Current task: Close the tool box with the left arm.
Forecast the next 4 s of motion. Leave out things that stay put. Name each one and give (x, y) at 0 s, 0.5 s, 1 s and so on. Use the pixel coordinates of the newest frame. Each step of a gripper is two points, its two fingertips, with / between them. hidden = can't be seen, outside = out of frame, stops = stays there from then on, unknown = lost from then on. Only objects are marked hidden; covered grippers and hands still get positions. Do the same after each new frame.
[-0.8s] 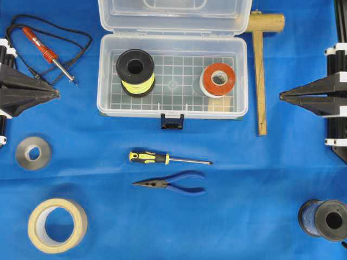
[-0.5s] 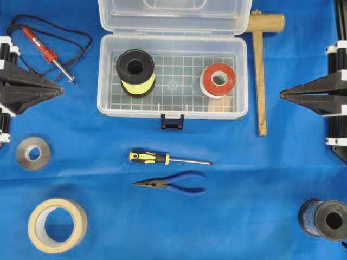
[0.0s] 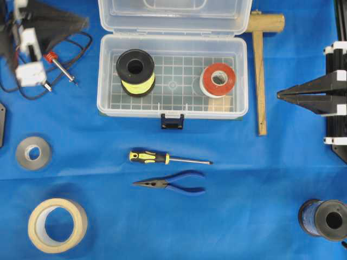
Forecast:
clear plastic toolbox lid: (175, 10) (175, 10) (175, 10) (175, 10) (175, 12) (178, 25) (175, 54) (173, 65) (173, 65)
robot's left gripper: (86, 17)/(88, 22) outside outside outside outside (146, 31)/(153, 69) (130, 92)/(132, 134) (92, 67)/(87, 116) (44, 74)/(37, 120)
robot's right gripper: (306, 85)/(306, 77) (300, 89)/(300, 81) (298, 90)/(297, 83) (297, 91)/(296, 83) (297, 89)/(296, 82) (297, 89)/(296, 81) (298, 88)/(297, 81) (300, 87)/(299, 79) (300, 87)/(300, 79)

